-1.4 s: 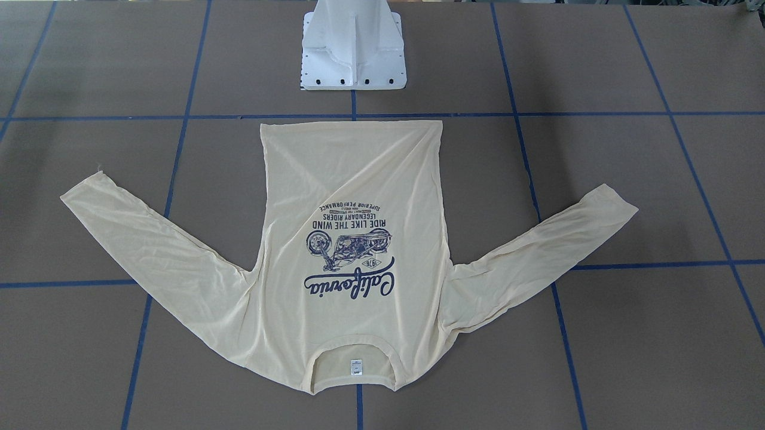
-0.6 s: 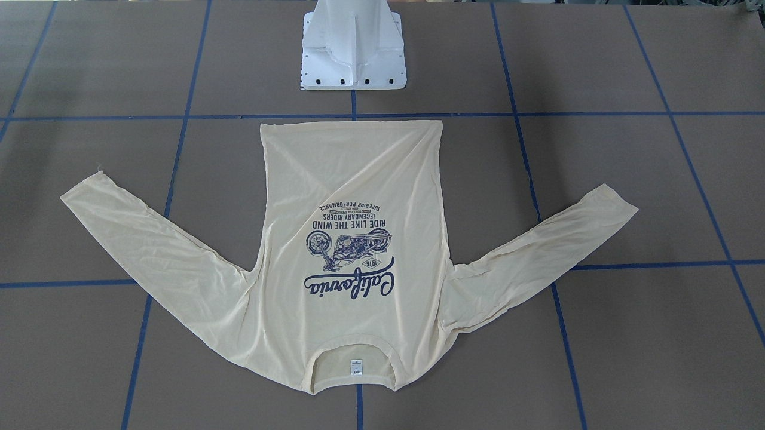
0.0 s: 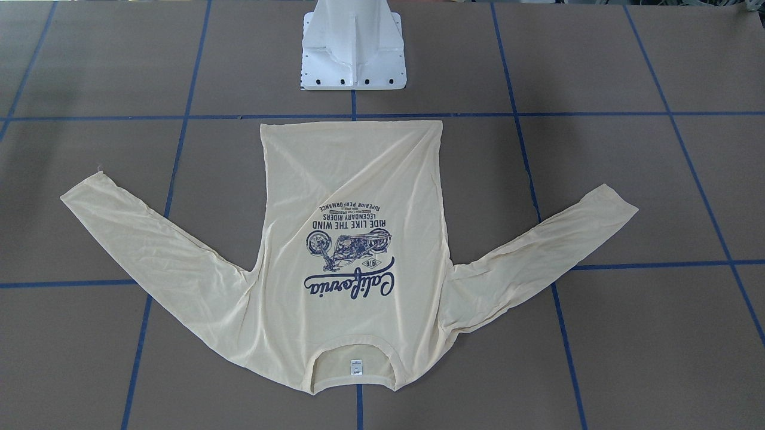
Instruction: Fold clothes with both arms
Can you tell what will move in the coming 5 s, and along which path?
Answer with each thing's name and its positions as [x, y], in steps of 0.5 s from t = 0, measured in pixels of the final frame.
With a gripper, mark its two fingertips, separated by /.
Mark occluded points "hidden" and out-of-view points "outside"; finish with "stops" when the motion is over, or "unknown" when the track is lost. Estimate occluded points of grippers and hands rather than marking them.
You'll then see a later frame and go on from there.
robot's right gripper: outside outside outside [22, 190]/outside [70, 212]/[31, 221] [89, 205]/[52, 213] [88, 197]/[55, 204] [87, 198]/[60, 203] [84, 200]/[64, 204] [79, 200]/[78, 200] [108, 196]/[107, 196]

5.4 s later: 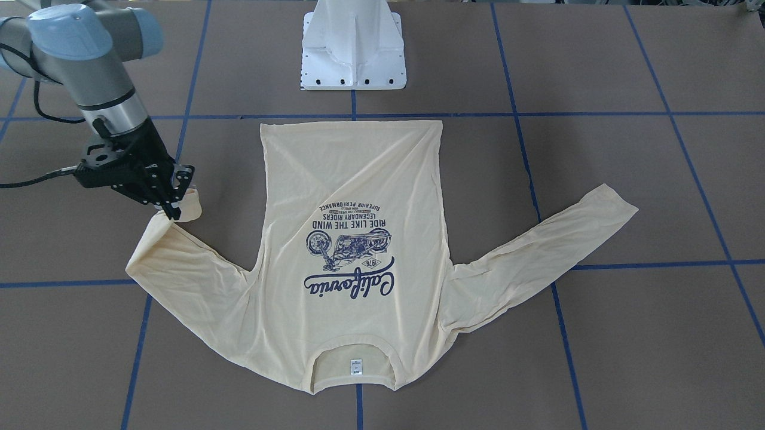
cream long-sleeve printed shirt: [355, 263] [363, 262] [371, 261] [379, 260] stops
robot's left gripper: outside outside outside outside outside outside outside/[762, 181] [729, 222]/[681, 208] [695, 226]/[653, 215] [662, 226]/[625, 217] [649, 221]/[623, 214]
robot's right gripper: [177, 218]/[176, 218] [291, 255]/[290, 256] [400, 277]/[399, 277] [446, 277]/[445, 277] [458, 272]/[442, 273] [466, 272]/[419, 273] [356, 256]/[304, 259] [187, 211]/[131, 220] [54, 174]/outside [30, 169]/outside [29, 169]/outside

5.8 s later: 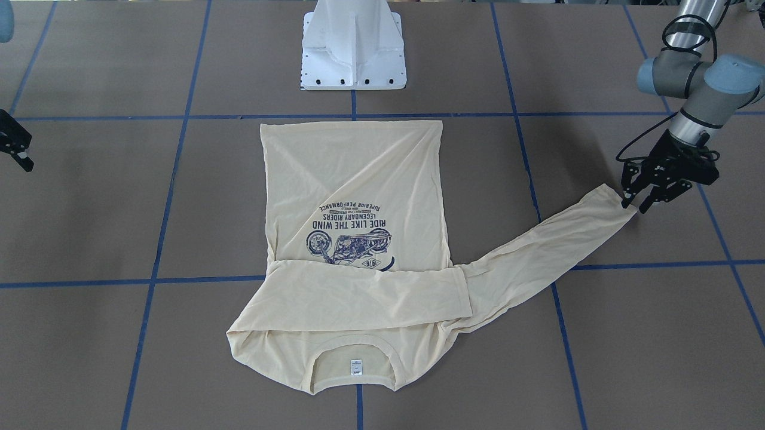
cream long-sleeve printed shirt: [380, 260] [379, 260] [379, 260] [378, 260] [371, 260] [364, 260] [357, 260] stops
robot's left gripper: [641, 212]/[624, 207] [636, 212]/[624, 208] [625, 202]/[624, 202] [607, 194]/[607, 194] [521, 221]/[521, 221] [412, 246]/[411, 246] [311, 268]/[310, 268] [268, 270]/[268, 270] [260, 275]/[253, 275] [286, 269]/[237, 268] [386, 218]/[340, 209]
robot's right gripper: [30, 170]/outside [30, 170]/outside [29, 170]/outside [30, 171]/outside [30, 172]/outside [30, 174]/outside [30, 174]/outside [30, 174]/outside [30, 174]/outside [32, 181]/outside [91, 175]/[42, 186]

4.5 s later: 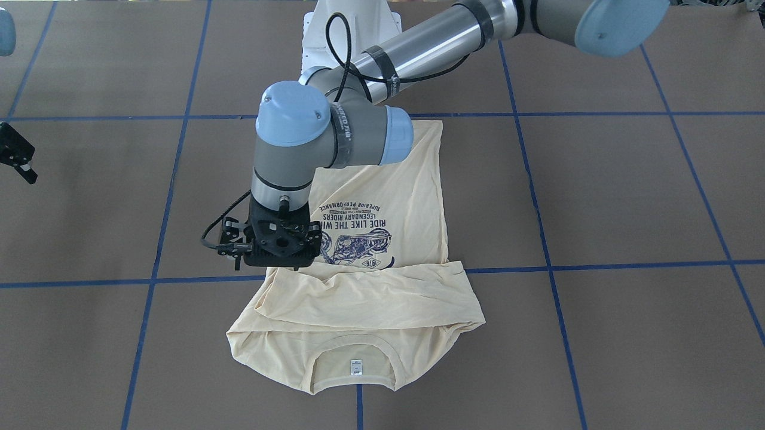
robot's left gripper: [291, 268]/[241, 266] [394, 214]/[347, 204] [469, 168]/[427, 154] [464, 149]/[426, 140] [448, 132]/[418, 127] [445, 130]/[420, 126] [444, 133]/[424, 130] [437, 131]/[428, 130] stops
robot's right gripper: [34, 181]/outside [96, 174]/[48, 184] [196, 135]/[153, 142] [265, 103]/[224, 103] [273, 98]/[232, 99] [273, 99]/[232, 99] [273, 99]/[232, 100] [273, 99]/[232, 100] [273, 108]/[233, 108] [277, 122]/[241, 122] [274, 123]/[252, 123]

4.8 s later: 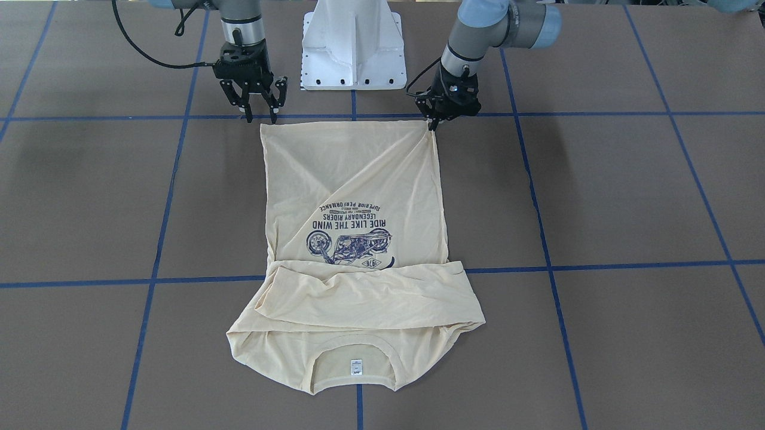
cream long-sleeve printed shirt: [356, 260] [356, 260] [356, 260] [356, 260] [356, 260] [356, 260] [357, 250] [360, 220] [361, 207] [362, 195] [364, 190]
robot's left gripper: [431, 130]/[431, 130] [431, 130]/[431, 130] [431, 130]/[431, 130] [430, 129]/[430, 129] [430, 129]/[430, 129] [430, 129]/[430, 129] [427, 122]/[427, 122] [424, 64]/[424, 64] [423, 4]/[422, 4] [431, 57]/[430, 57] [448, 120]/[448, 120]
robot's right gripper: [274, 122]/[250, 122] [272, 125]/[253, 125] [272, 127]/[252, 126] [269, 128]/[254, 128] [268, 130]/[255, 129] [267, 130]/[266, 130] [268, 129]/[268, 129] [268, 90]/[267, 90] [260, 3]/[259, 4] [276, 59]/[275, 60] [276, 131]/[275, 131]

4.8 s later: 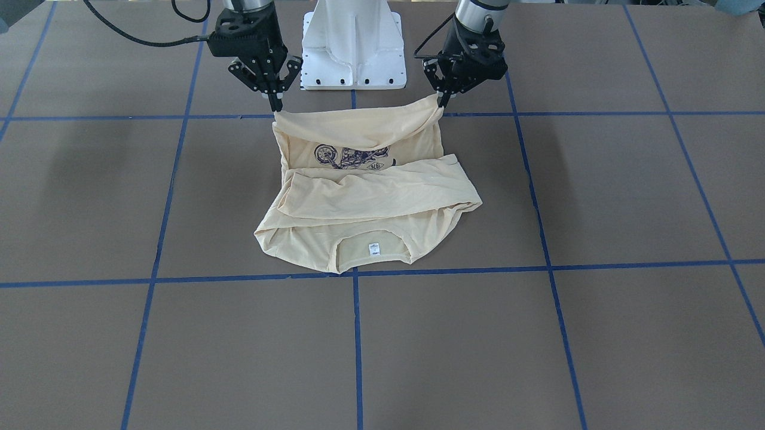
cream long-sleeve printed shirt: [363, 188] [366, 193] [368, 199] stops
robot's left gripper: [441, 105]/[440, 105] [457, 137]/[457, 137] [462, 167]/[462, 167] [464, 214]/[464, 214] [467, 220]/[466, 221] [488, 203]/[456, 200] [495, 171]/[455, 164] [461, 145]/[426, 141] [455, 148]/[428, 145] [448, 147]/[430, 145] [438, 142]/[433, 142]
robot's right gripper: [279, 109]/[278, 109] [276, 166]/[276, 166] [274, 203]/[273, 203] [275, 234]/[275, 234] [281, 236]/[273, 236] [288, 222]/[246, 225] [261, 207]/[215, 214] stops

